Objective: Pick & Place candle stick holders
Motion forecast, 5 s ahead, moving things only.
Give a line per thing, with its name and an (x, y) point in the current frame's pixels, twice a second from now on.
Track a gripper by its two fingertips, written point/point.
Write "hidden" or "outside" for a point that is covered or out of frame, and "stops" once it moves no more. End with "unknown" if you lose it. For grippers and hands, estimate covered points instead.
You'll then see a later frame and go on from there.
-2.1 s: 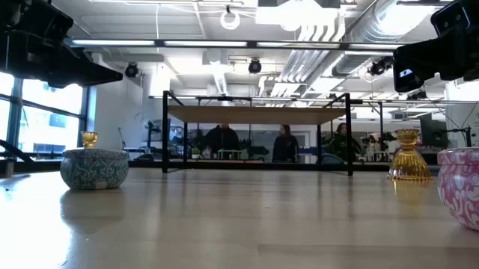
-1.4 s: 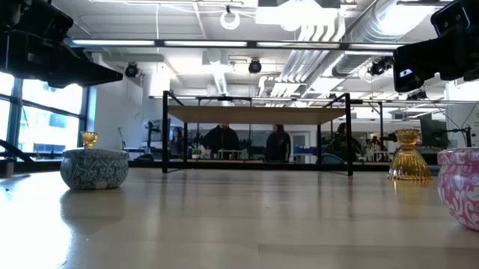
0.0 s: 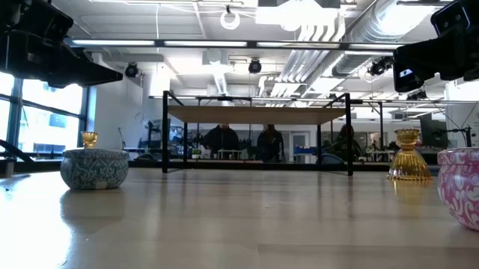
robot's left gripper: (121, 76)/(115, 76) (119, 76)/(113, 71) (119, 72)/(112, 68) (104, 67)/(91, 60) (116, 66)/(95, 51) (124, 45)/(97, 27) (122, 38)/(91, 15) (123, 6)/outside outside (107, 2)/(112, 1) (88, 7)/(102, 14)

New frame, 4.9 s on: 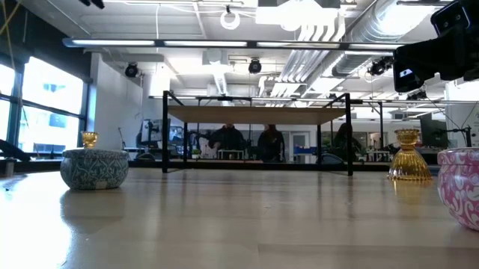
robot's left gripper: (93, 4)/(106, 9) (81, 27)/(94, 37) (86, 55)/(99, 66) (96, 92)/(114, 97) (89, 115)/(109, 123) (88, 124)/(106, 131) (96, 128)/(110, 135) (93, 132)/(106, 139) (92, 139)/(105, 146) (98, 142)/(102, 144) (98, 141)/(98, 141)

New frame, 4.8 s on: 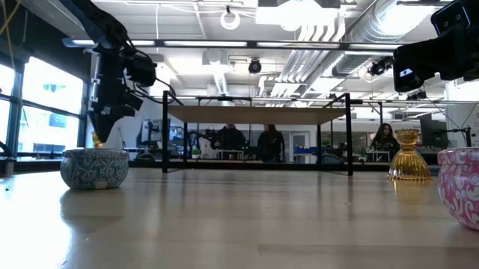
gold glass candlestick holder: (97, 150) (90, 135) (125, 89) (159, 43) (187, 78) (197, 84) (199, 86) (200, 88) (198, 89) (197, 93) (198, 96)
robot's left gripper: (98, 143)/(99, 143) (94, 122)/(95, 122) (108, 69)/(109, 69) (156, 29)/(157, 29) (184, 68)/(185, 68) (194, 70)/(195, 70) (195, 71)/(196, 70) (196, 75)/(197, 74) (194, 76)/(195, 75) (196, 84)/(198, 84) (196, 85)/(197, 85)

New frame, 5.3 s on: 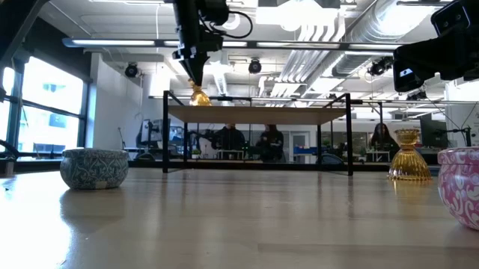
robot's left gripper: (197, 85)/(199, 85) (199, 85)/(201, 84) (197, 85)/(199, 84) (197, 85)/(199, 84) (197, 85)/(199, 85) (194, 86)/(201, 85) (197, 86)/(206, 84) (198, 72)/(206, 69) (192, 48)/(199, 43) (186, 0)/outside outside

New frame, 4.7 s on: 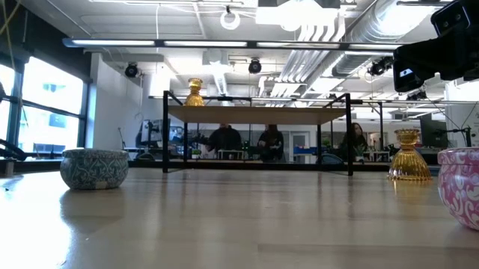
robot's left gripper: outside (141, 11)/outside (131, 50)/(124, 33) (128, 55)/(125, 52) (116, 45)/(116, 45) (124, 68)/(124, 68) (124, 71)/(124, 70) (125, 72)/(125, 72) stops
robot's right gripper: (396, 52)/(395, 52) (396, 52)/(395, 53) (396, 51)/(395, 52) (396, 51)/(395, 52) (396, 52)/(395, 53) (396, 52)/(395, 53) (396, 52)/(395, 53) (396, 40)/(394, 41) (389, 21)/(388, 22) (389, 20)/(387, 22) (379, 36)/(369, 53)

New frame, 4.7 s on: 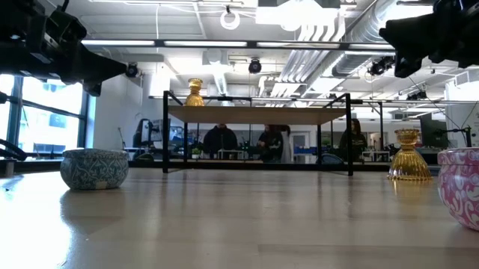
robot's left gripper: (126, 74)/(126, 74) (126, 74)/(126, 74) (126, 74)/(126, 74) (126, 74)/(126, 74) (126, 79)/(126, 79) (126, 91)/(126, 91) stops
robot's right gripper: (385, 25)/(379, 31) (373, 43)/(367, 63) (383, 7)/(373, 28) outside outside/(350, 2) (359, 24)/(372, 32) (416, 62)/(440, 64) outside outside outside outside

